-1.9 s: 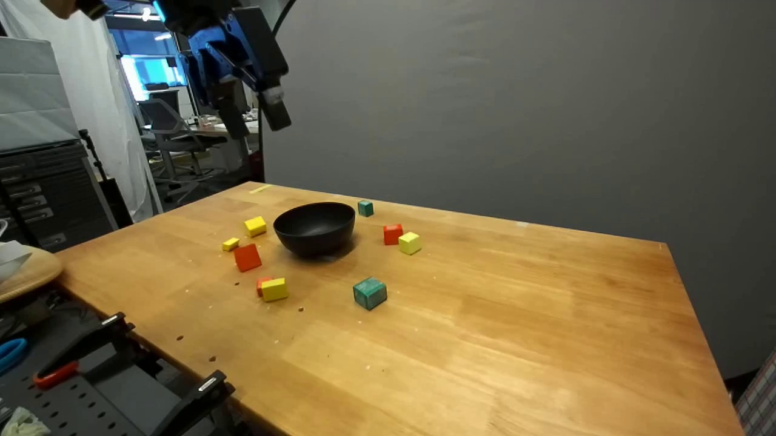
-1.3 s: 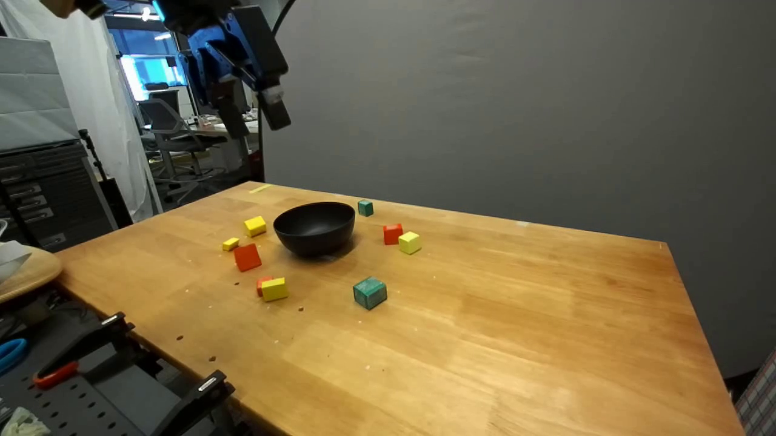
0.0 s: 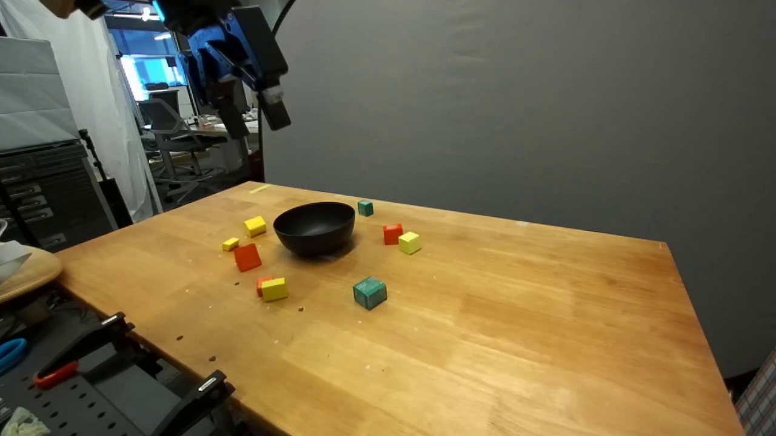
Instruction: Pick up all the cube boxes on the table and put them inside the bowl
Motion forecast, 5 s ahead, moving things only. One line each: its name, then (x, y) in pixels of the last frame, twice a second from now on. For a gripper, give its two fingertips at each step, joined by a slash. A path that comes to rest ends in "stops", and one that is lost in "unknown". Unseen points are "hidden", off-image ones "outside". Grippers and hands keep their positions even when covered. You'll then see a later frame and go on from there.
gripper: (285, 126)/(246, 137) (285, 126)/(246, 137) (285, 126)/(246, 137) (285, 126)/(246, 137) (285, 126)/(246, 137) (312, 128)/(266, 137) (322, 145)/(277, 147) (289, 192)/(242, 188) (261, 221)/(213, 217) (259, 238)/(211, 233) (274, 241)/(224, 244)

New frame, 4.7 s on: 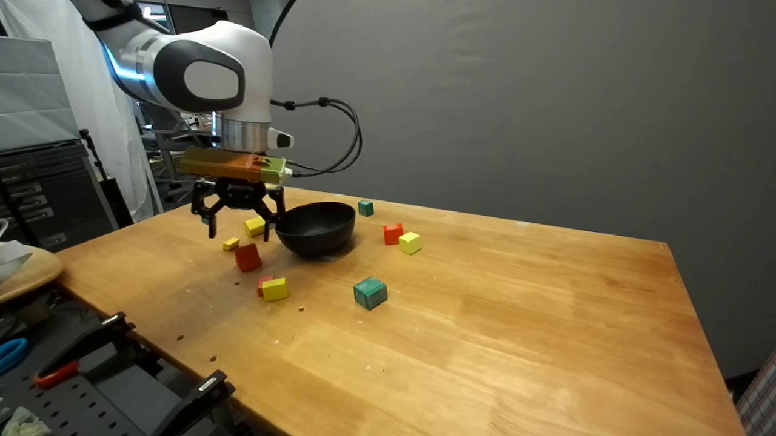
large red cube: (247, 257) (247, 257) (247, 257) (247, 257) (247, 257) (250, 251) (276, 221) (302, 191) (316, 208) (308, 239) (308, 239)
gripper: (265, 240)/(216, 237) (277, 239)/(228, 242) (271, 238)/(223, 243) (270, 247)/(223, 254) (266, 253)/(223, 259) (258, 259)/(236, 262) (269, 227)/(248, 231) (314, 184)/(294, 192) (337, 201)/(311, 207) (329, 174)/(288, 177) (270, 169)/(235, 166)

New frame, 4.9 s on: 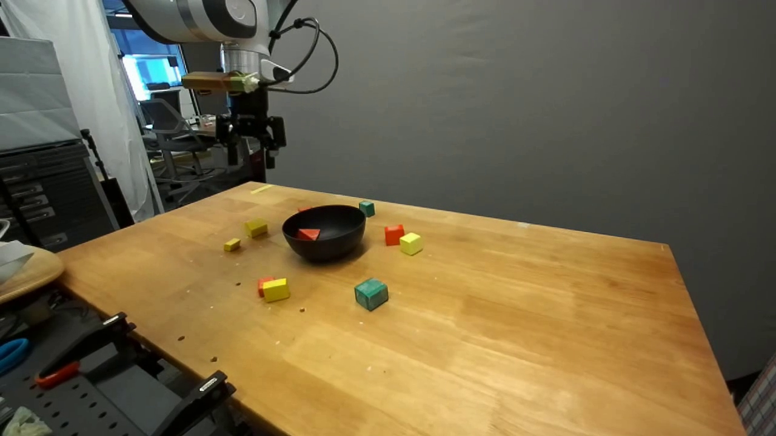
yellow cube: (255, 226) (255, 226) (255, 226) (255, 226) (255, 226) (262, 216) (286, 186) (317, 200) (336, 231) stops
gripper: (272, 168)/(237, 165) (269, 186)/(241, 179) (269, 200)/(250, 189) (268, 210)/(249, 199) (262, 225)/(244, 217) (261, 233)/(251, 228) (287, 192)/(277, 190) (325, 200)/(313, 196) (312, 197)/(287, 190) (262, 185)/(226, 182) (243, 215)/(206, 209)

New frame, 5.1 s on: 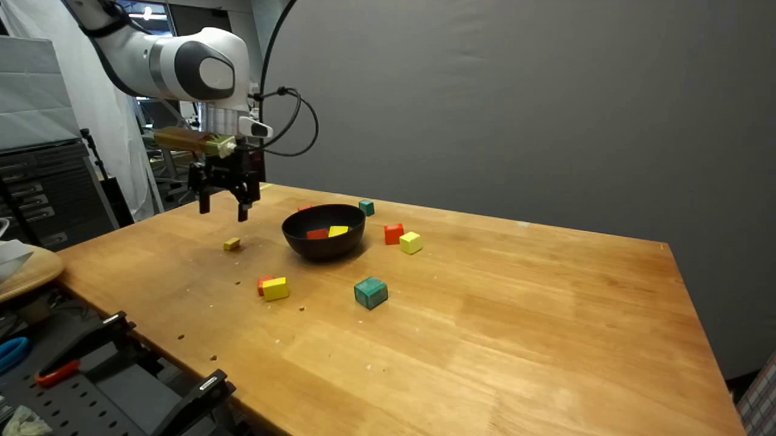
small yellow block: (230, 243) (230, 243) (227, 245) (227, 246) (227, 246) (228, 244) (245, 231) (297, 195) hidden hidden hidden
gripper: (243, 220)/(207, 214) (248, 247)/(222, 239) (240, 243)/(232, 240) (242, 237)/(239, 237) (246, 243)/(227, 237) (238, 248)/(226, 244) (251, 231)/(242, 228) (307, 198)/(299, 194) (324, 220)/(313, 214) (324, 175)/(301, 170) (318, 175)/(289, 174)

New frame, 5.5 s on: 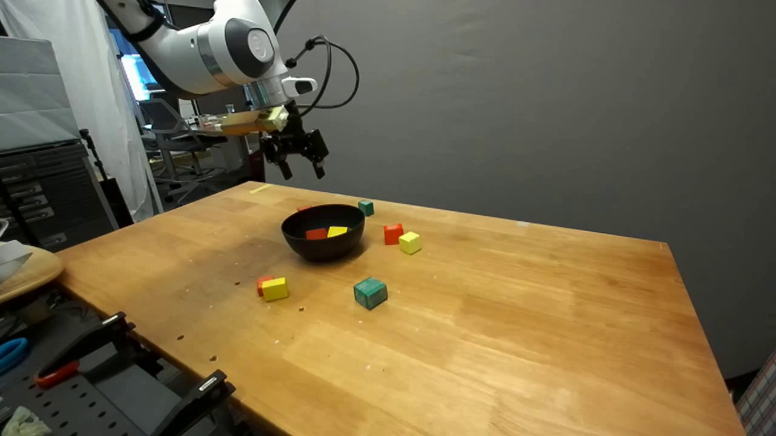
black bowl: (323, 233) (323, 232) (329, 226) (333, 212) (331, 220) (331, 234) stops
red cube: hidden hidden hidden hidden hidden (339, 195) (347, 183) (319, 219) (328, 230) stops
gripper: (322, 177)/(291, 178) (336, 193)/(305, 191) (338, 207)/(309, 202) (334, 214)/(321, 211) (336, 213)/(327, 211) (344, 184)/(335, 182) (353, 176)/(344, 173) (321, 218)/(313, 213) (325, 205)/(308, 194) (346, 155)/(322, 147) (360, 163)/(337, 155)

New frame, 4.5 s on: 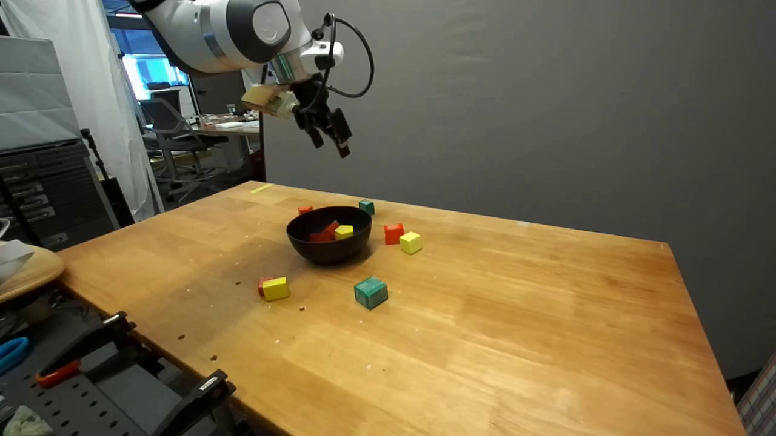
small teal cube: (365, 208) (365, 208) (365, 208) (365, 208) (365, 208) (366, 208) (369, 208) (372, 208) (372, 208) (371, 204) (368, 192)
gripper: (345, 156)/(320, 148) (360, 162)/(337, 154) (375, 175)/(348, 170) (384, 185)/(356, 181) (382, 193)/(358, 185) (382, 209)/(362, 202) (384, 208)/(376, 205) (391, 196)/(388, 195) (394, 203)/(378, 198) (384, 209)/(362, 201) (376, 216)/(365, 212)

